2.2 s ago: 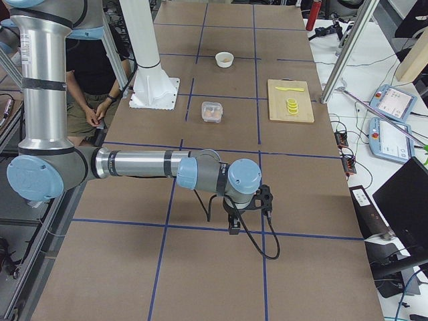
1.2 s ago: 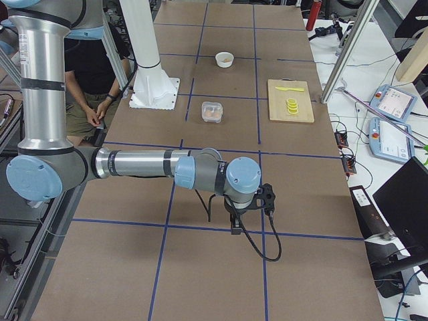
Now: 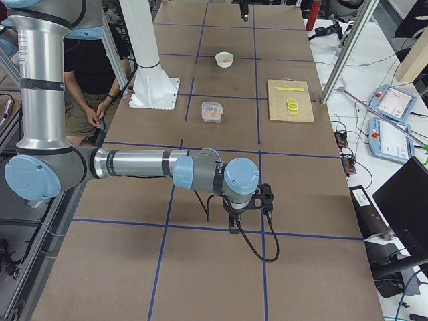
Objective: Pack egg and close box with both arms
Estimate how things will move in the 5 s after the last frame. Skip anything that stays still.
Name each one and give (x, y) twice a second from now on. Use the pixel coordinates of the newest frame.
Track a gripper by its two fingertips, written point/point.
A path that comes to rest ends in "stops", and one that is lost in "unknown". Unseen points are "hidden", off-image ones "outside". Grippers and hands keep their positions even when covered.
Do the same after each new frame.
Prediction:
robot's left gripper: (242, 21)/(244, 25) (230, 37)/(235, 42) (229, 45)/(234, 51) (226, 49)/(230, 56) (224, 52)/(228, 59) (223, 54)/(227, 61) (223, 55)/(227, 62) (224, 56)/(227, 62) (223, 57)/(226, 63) stops

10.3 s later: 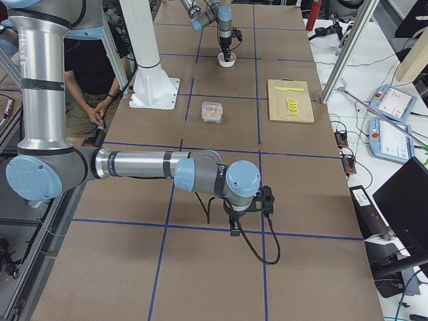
robot's left gripper: (225, 62)/(226, 63) (226, 55)/(230, 62) (226, 55)/(231, 62) (227, 56)/(231, 62) (228, 56)/(232, 62) (228, 57)/(232, 63) (229, 57)/(232, 63) (229, 56)/(232, 61) (227, 51)/(230, 56) (229, 53)/(233, 58) (231, 67)/(235, 69)

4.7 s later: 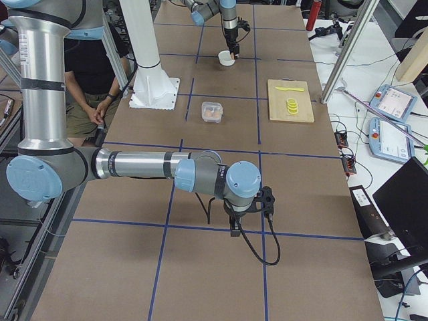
brown egg: (233, 56) (227, 71) (221, 85) (214, 99) (213, 101) (214, 105) (215, 108) (215, 108) hidden hidden hidden
robot's left gripper: (231, 57)/(235, 61) (227, 74)/(232, 75) (218, 91)/(223, 93) (213, 102)/(217, 104) (212, 104)/(216, 105) (211, 102)/(217, 104) (215, 97)/(221, 98) (227, 83)/(234, 85) (236, 70)/(241, 73) (250, 49)/(254, 54) (262, 28)/(264, 34)
robot's right gripper: (233, 204)/(233, 229) (233, 204)/(234, 229) (235, 201)/(236, 226) (236, 200)/(238, 225) (237, 200)/(239, 225) (240, 199)/(242, 224) (245, 194)/(248, 219) (248, 182)/(249, 206) (237, 164)/(235, 185) (228, 152)/(225, 170) (215, 141)/(213, 150)

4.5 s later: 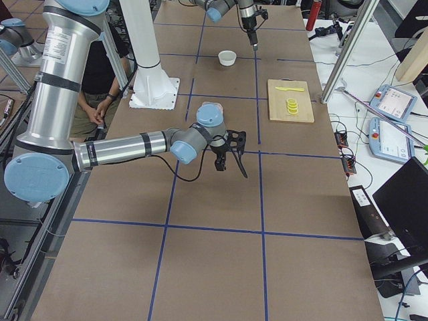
robot's left gripper: (251, 48)/(254, 53) (263, 27)/(264, 33) (265, 20)/(266, 27) (265, 16)/(265, 24) (265, 14)/(265, 22) (266, 12)/(266, 20) (266, 12)/(266, 20) (265, 12)/(265, 20) (264, 9)/(262, 18) outside/(263, 5) outside
robot's right gripper: (227, 151)/(224, 169) (214, 140)/(213, 149) (210, 135)/(210, 135) (212, 125)/(212, 125) (210, 120)/(210, 120) (211, 108)/(211, 108) (214, 92)/(214, 92) (218, 77)/(218, 77) (234, 68)/(233, 78) (252, 90)/(253, 105) (254, 149)/(261, 167)

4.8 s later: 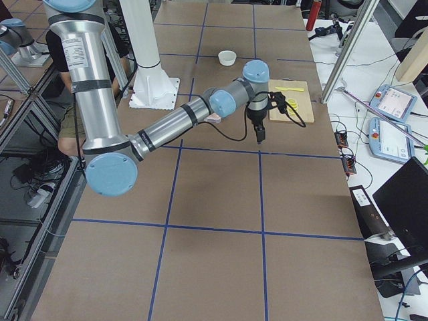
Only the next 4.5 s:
robot's left gripper: outside outside outside outside stops
robot's right gripper: (254, 125)/(259, 141) (248, 182)/(257, 202) (245, 202)/(253, 225) (237, 205)/(243, 228) (236, 204)/(240, 227) (236, 205)/(240, 228) (235, 207)/(238, 231) (235, 208)/(238, 232) (236, 209)/(238, 234) (238, 210)/(237, 235)

